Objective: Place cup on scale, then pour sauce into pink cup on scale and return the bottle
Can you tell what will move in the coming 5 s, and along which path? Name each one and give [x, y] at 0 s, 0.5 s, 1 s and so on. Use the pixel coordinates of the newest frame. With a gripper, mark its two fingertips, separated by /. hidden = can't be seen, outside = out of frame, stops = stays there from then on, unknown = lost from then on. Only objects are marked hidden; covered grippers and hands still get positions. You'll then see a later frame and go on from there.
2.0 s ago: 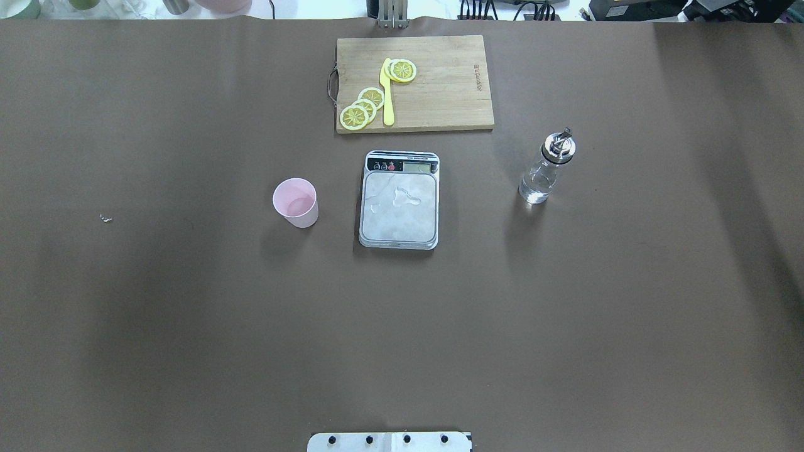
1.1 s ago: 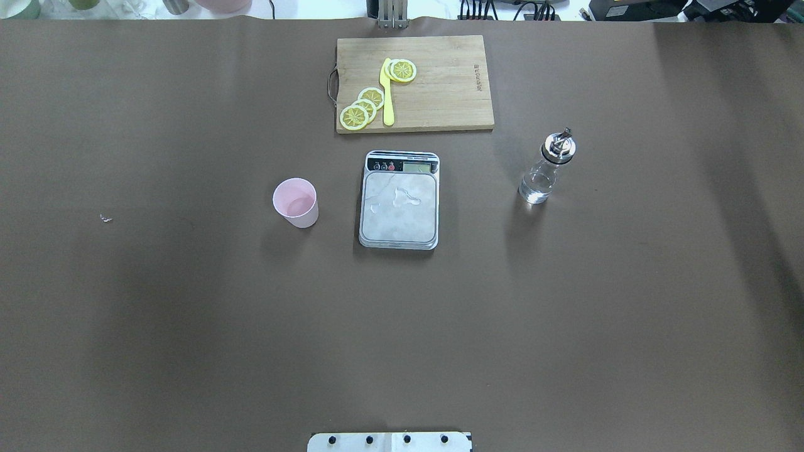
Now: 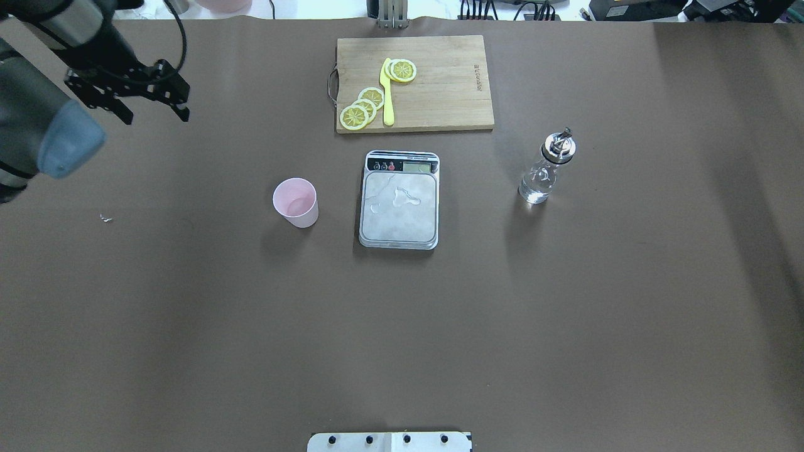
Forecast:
pink plastic cup: [297, 202] [297, 202] [297, 202] [297, 202] [297, 202] [297, 202] [301, 203] [308, 193] [335, 175] [378, 183] [402, 188]
robot's left gripper: [131, 119]/[183, 117] [206, 174]/[256, 171] [233, 185]/[281, 177] [246, 186]/[290, 179] [256, 193]/[294, 188] [264, 203]/[296, 200] [282, 206]/[285, 205] [285, 193]/[286, 193] [313, 174]/[314, 173] [363, 184]/[364, 184] [383, 192]/[385, 192]

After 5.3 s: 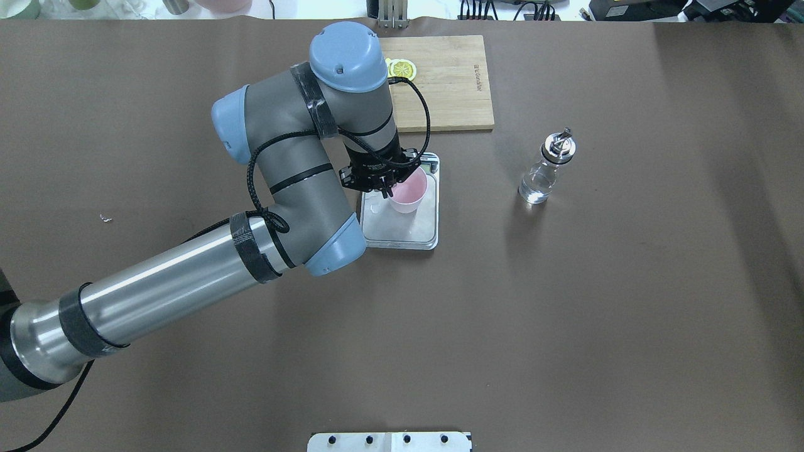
robot's left gripper: [385, 192]/[387, 192] [379, 192]/[394, 189] [336, 187]/[382, 178] [260, 165]/[312, 161] [168, 137]/[220, 140] [124, 126]/[176, 130] [104, 124]/[156, 129] stops
robot's right gripper: outside outside outside outside outside [767, 148]/[802, 123] [661, 167]/[698, 142] [612, 194]/[649, 170] [566, 217]/[604, 192] [538, 219]/[574, 195] [542, 208]/[578, 185]

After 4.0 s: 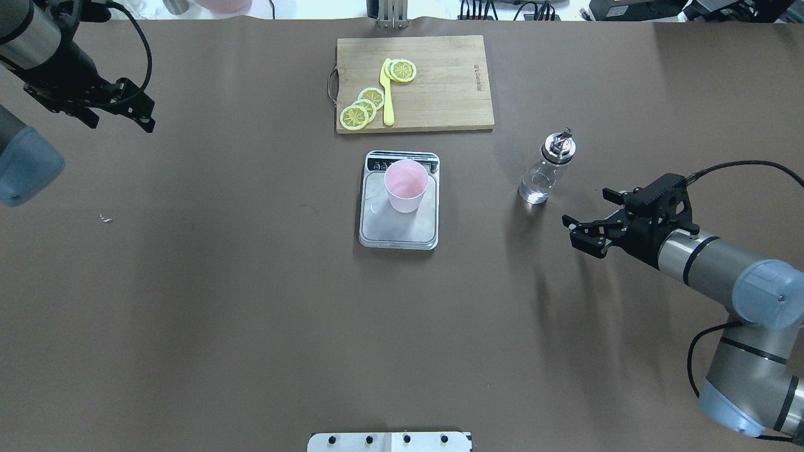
robot's right gripper: [563, 218]/[601, 193] [537, 218]/[572, 195] [543, 206]/[578, 184] [536, 199]/[571, 178] [527, 196]/[562, 175] [525, 195]/[560, 174] [524, 190]/[558, 171] [522, 181]/[555, 164] [522, 179]/[555, 162] [520, 176]/[549, 162] [514, 169]/[541, 156]

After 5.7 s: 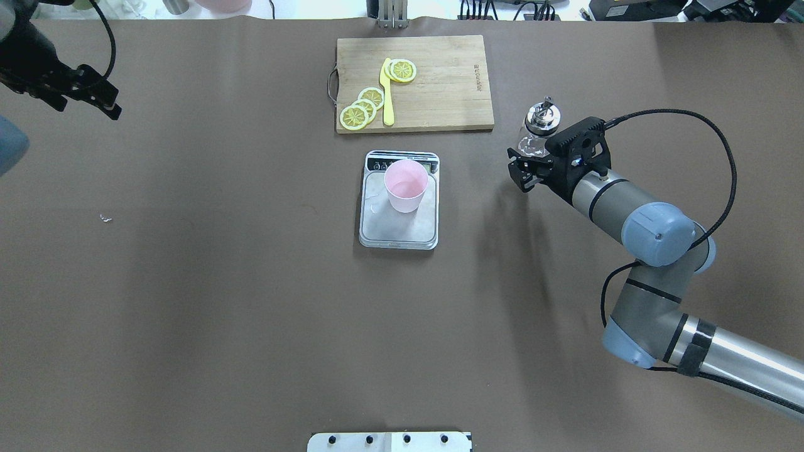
glass bottle with metal spout: [535, 143] [540, 137] [537, 146] [522, 152] [507, 148] [490, 140] [483, 134] [487, 131] [489, 132] stops
robot's left gripper: [66, 107]/[117, 115] [4, 104]/[52, 119] outside/[9, 135] outside outside outside outside outside outside outside outside
robot's right gripper: [510, 151]/[539, 136] [536, 146]/[565, 121] [537, 161]/[561, 131] [524, 176]/[543, 145] [510, 164]/[524, 132] [502, 152]/[512, 120] [495, 143]/[503, 111] [502, 140]/[508, 107] [506, 143]/[510, 111] [505, 145]/[509, 113] [511, 141]/[514, 107]

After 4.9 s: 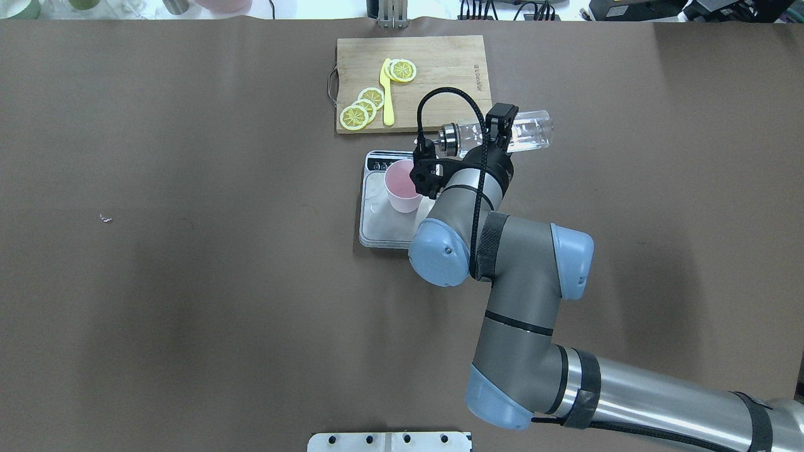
glass bottle with metal spout: [492, 134] [496, 131] [504, 127] [506, 135] [505, 134] [505, 127] [502, 129] [500, 128] [502, 117] [503, 107] [511, 101]
robot's right gripper: [509, 142]/[512, 109] [515, 139]/[518, 104] [525, 137]/[527, 100] [524, 143]/[526, 108] [520, 144]/[522, 108] [525, 134]/[528, 96] [514, 140]/[525, 104] [503, 150]/[521, 115] [492, 146]/[514, 112] [491, 131]/[519, 102] [501, 125]/[534, 101]

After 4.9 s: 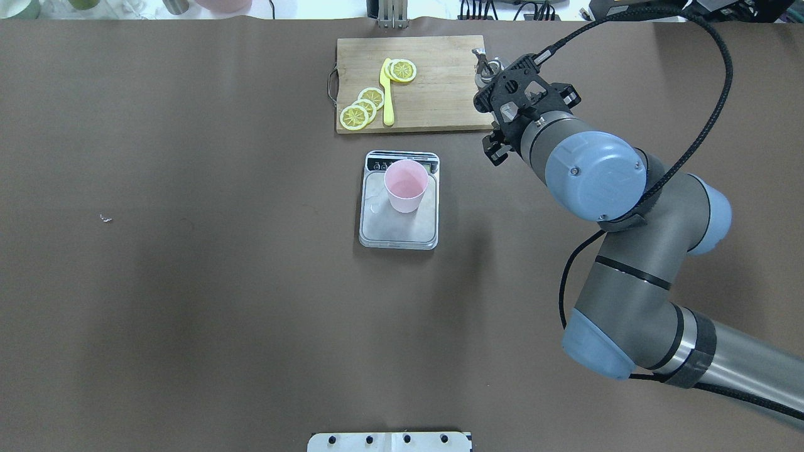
glass bottle with metal spout: [506, 100] [527, 105] [547, 116] [559, 134] [564, 147] [569, 166] [562, 175] [559, 182] [557, 185] stops
robot's right gripper: [498, 125]/[530, 100] [513, 126]/[547, 108] [526, 134]/[561, 123] [534, 150]/[566, 141] [542, 164]/[573, 156] [545, 177]/[576, 168] [539, 185]/[569, 177] [534, 192]/[564, 183] [532, 192]/[562, 183] [528, 195]/[570, 182] [530, 196]/[573, 183]

